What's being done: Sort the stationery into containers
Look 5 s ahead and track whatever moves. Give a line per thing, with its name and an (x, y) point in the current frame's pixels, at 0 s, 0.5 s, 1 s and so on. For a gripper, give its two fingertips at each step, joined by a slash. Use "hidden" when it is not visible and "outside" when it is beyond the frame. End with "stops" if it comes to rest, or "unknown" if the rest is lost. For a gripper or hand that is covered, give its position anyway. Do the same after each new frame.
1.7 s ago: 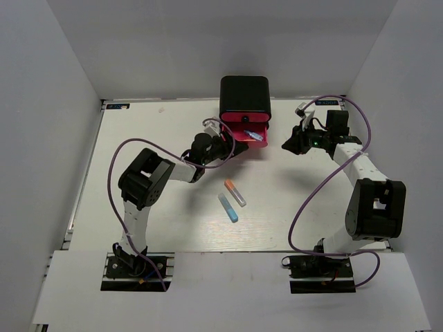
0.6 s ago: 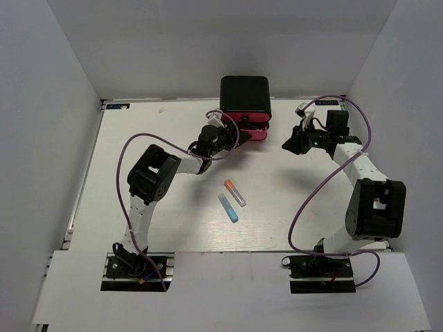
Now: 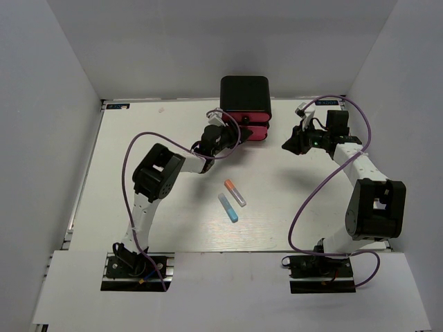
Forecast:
robot's left gripper: (244, 134)/(251, 131) (244, 130)/(251, 126) (238, 147)/(247, 142) (239, 143)/(248, 140) (240, 141)/(248, 137) (239, 142)/(247, 138) (242, 139)/(246, 137) (241, 141)/(245, 140) (237, 157)/(242, 155) (243, 143)/(251, 139) (241, 146)/(249, 142)

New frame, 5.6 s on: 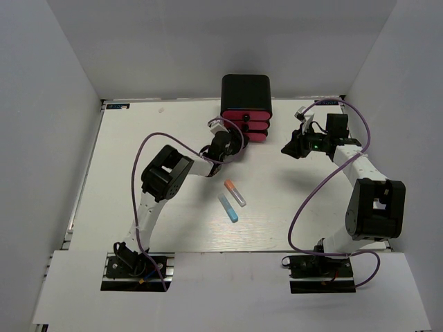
pink drawer with black knob: (245, 126) (243, 133) (242, 139) stops
orange-capped highlighter: (235, 193) (235, 193) (235, 193) (235, 193) (235, 193) hidden (235, 189) (237, 168) (239, 145) (241, 138) (241, 144)
robot's left gripper: (241, 141)/(247, 138) (240, 146)/(245, 143) (238, 155)/(247, 151) (225, 164)/(236, 161) (193, 177)/(208, 170) (180, 192)/(194, 183) (179, 201)/(195, 191) (191, 197)/(205, 193) (199, 197)/(213, 194) (203, 195)/(217, 194) (207, 192)/(222, 191)
robot's right gripper: (281, 150)/(285, 146) (282, 150)/(285, 146) (279, 155)/(285, 147) (270, 173)/(274, 157) (249, 189)/(250, 184) (231, 192)/(238, 183) (232, 191)/(238, 184) (231, 181)/(234, 177) (238, 139)/(239, 134) (237, 140)/(237, 136) (242, 145)/(243, 134)

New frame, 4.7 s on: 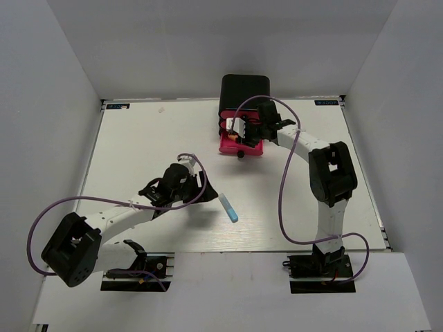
blue highlighter: (228, 207) (228, 207) (228, 207) (233, 210) (230, 201) hidden hidden hidden hidden (240, 144) (240, 145)
robot's left gripper: (203, 196)/(217, 195) (211, 195)/(226, 192) (223, 206)/(238, 201) (231, 208)/(236, 207) (238, 165)/(243, 167) (243, 135)/(246, 139) (240, 127)/(243, 130) (237, 129)/(243, 135) (228, 143)/(233, 143) (231, 173)/(239, 166) (238, 164)/(244, 156)
robot's right gripper: (238, 143)/(239, 135) (247, 142)/(251, 128) (256, 150)/(266, 137) (262, 147)/(273, 136) (270, 142)/(272, 141) (272, 146)/(274, 144) (273, 149)/(278, 143) (273, 152)/(279, 146) (275, 152)/(276, 151) (273, 157)/(277, 153) (274, 157)/(278, 153)

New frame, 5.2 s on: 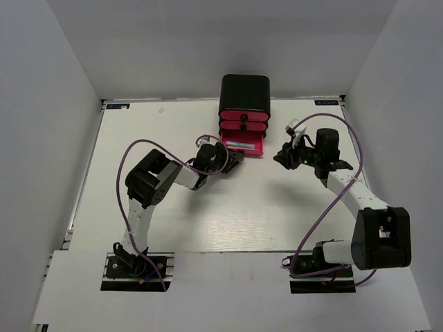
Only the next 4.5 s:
pink drawer with black knob: (242, 141) (242, 140) (244, 133) (245, 125) (246, 120) stops
orange-capped highlighter: (240, 147) (241, 146) (242, 141) (244, 136) hidden hidden hidden hidden hidden hidden
blue highlighter: (240, 145) (241, 143) (242, 138) (244, 133) hidden hidden hidden hidden hidden hidden
robot's left gripper: (238, 161)/(242, 154) (239, 155)/(242, 151) (243, 148)/(246, 144) (243, 141)/(245, 136) (244, 135)/(246, 130) (243, 136)/(246, 126) (240, 141)/(241, 139) (243, 140)/(244, 136) (242, 144)/(243, 140) (225, 162)/(237, 156)
robot's right gripper: (274, 157)/(278, 153) (274, 157)/(278, 153) (274, 157)/(278, 153) (275, 158)/(279, 154) (275, 158)/(279, 154) (275, 158)/(279, 154) (275, 158)/(279, 154) (275, 158)/(280, 154) (275, 159)/(281, 153) (275, 158)/(290, 149)

